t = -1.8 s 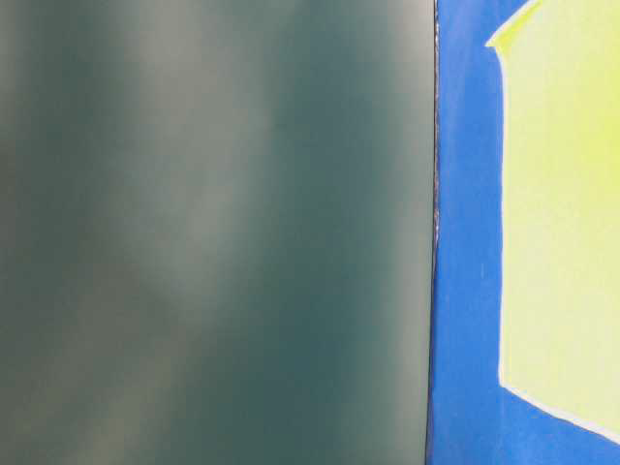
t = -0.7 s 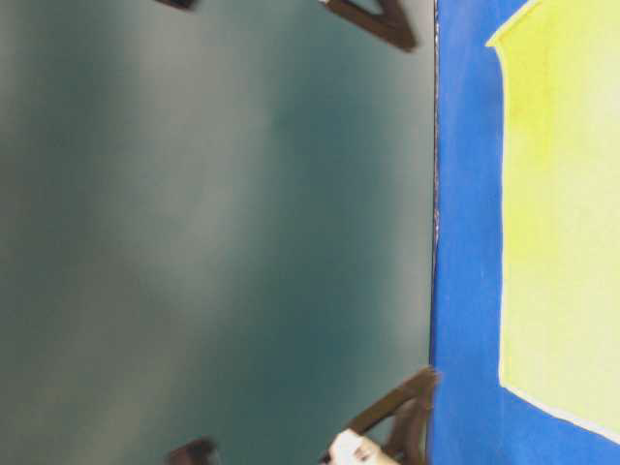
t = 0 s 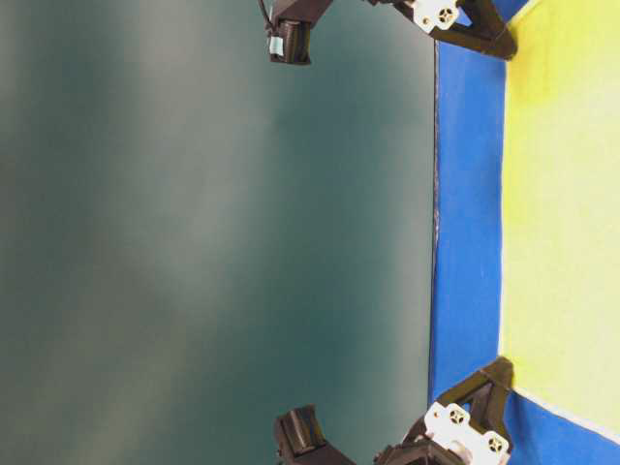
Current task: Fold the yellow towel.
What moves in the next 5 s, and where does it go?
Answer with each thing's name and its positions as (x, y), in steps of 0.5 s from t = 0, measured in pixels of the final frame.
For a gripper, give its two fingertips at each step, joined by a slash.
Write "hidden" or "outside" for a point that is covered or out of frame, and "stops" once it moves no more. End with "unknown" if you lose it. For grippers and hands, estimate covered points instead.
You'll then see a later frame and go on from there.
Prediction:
yellow towel: (566, 215) (566, 215) (549, 213) (545, 206) (588, 218) (603, 232) stops
left gripper: (502, 358)/(511, 364) (499, 361)/(507, 367) (465, 368)/(471, 374) (473, 374)/(481, 381) (605, 444)/(613, 450) outside outside (595, 444)/(611, 451) (520, 398)/(563, 422) (552, 401)/(582, 418) (583, 403)/(602, 415)
right gripper: (509, 57)/(515, 50) (505, 51)/(512, 45) (449, 55)/(455, 48) (453, 38)/(461, 31) outside outside outside outside outside outside outside

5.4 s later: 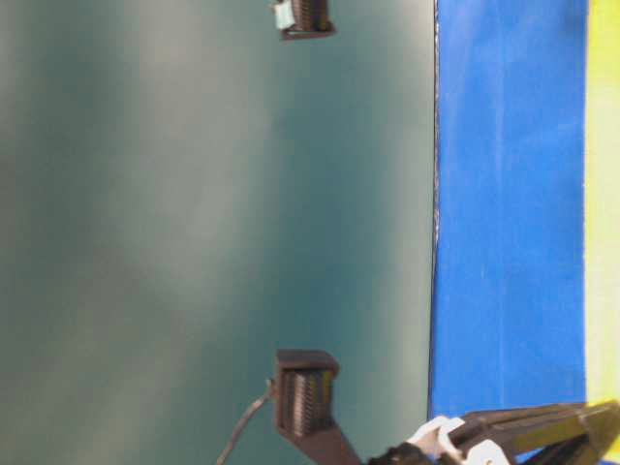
yellow towel: (604, 227) (543, 223) (483, 218) (457, 195) (451, 160) (467, 93) (471, 17) (540, 21) (550, 65) (541, 116) (545, 150)
left gripper: (610, 406)/(618, 412) (494, 399)/(503, 407) (378, 391)/(386, 403) (356, 284)/(368, 295) (351, 159)/(367, 171) (357, 25)/(377, 31) outside (523, 0)/(547, 5) (559, 89)/(574, 103) (604, 200)/(608, 225) (562, 262)/(577, 313)
right gripper: outside outside outside (331, 57)/(337, 53) (310, 146)/(316, 140) (319, 167)/(325, 160) (325, 75)/(332, 70) (358, 106)/(365, 99) (384, 145)/(391, 138) (405, 179)/(413, 172) (392, 187)/(399, 180)

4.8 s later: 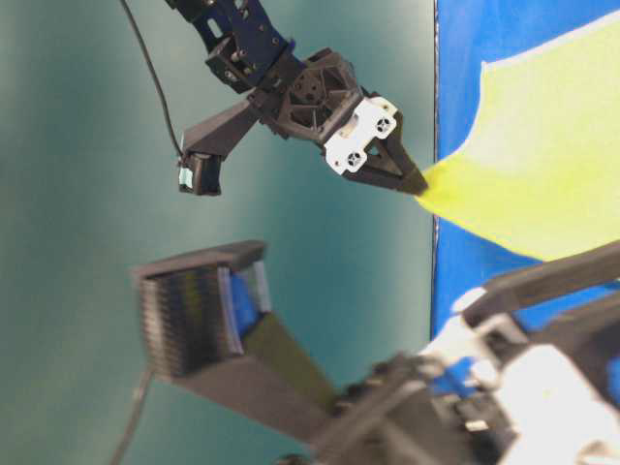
yellow towel: (542, 145) (547, 156) (548, 158) (548, 158) (548, 158) (548, 158) (549, 158) (551, 160) (552, 160) (538, 157) (532, 153)
left gripper: (618, 252)/(618, 310) (480, 277)/(516, 317) (276, 363)/(294, 375) (237, 431)/(251, 436) (299, 378)/(312, 384) (376, 298)/(387, 304) (444, 234)/(453, 240) (473, 237)/(481, 245) (484, 239)/(491, 248) (456, 242)/(464, 250) (440, 245)/(448, 252)
right gripper: (419, 194)/(426, 186) (352, 178)/(360, 172) (254, 54)/(263, 47) outside outside outside (478, 102)/(485, 94) (487, 113)/(494, 104) (489, 116)/(496, 108) (457, 113)/(464, 105) (451, 102)/(459, 94)

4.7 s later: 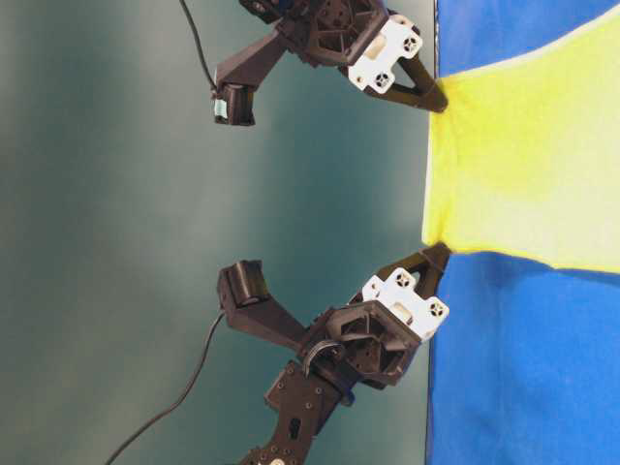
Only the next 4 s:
yellow towel: (531, 155) (533, 152) (558, 148) (578, 142) (583, 143) (582, 146) stops
left gripper: (442, 243)/(449, 251) (439, 247)/(447, 253) (521, 279)/(533, 287) (587, 284)/(602, 290) (603, 279)/(618, 313) (445, 320)/(475, 356) outside outside outside
right gripper: (441, 111)/(448, 104) (459, 95)/(467, 86) (512, 78)/(521, 68) (572, 58)/(583, 47) (590, 53)/(604, 41) (426, 35)/(445, 19) outside outside outside

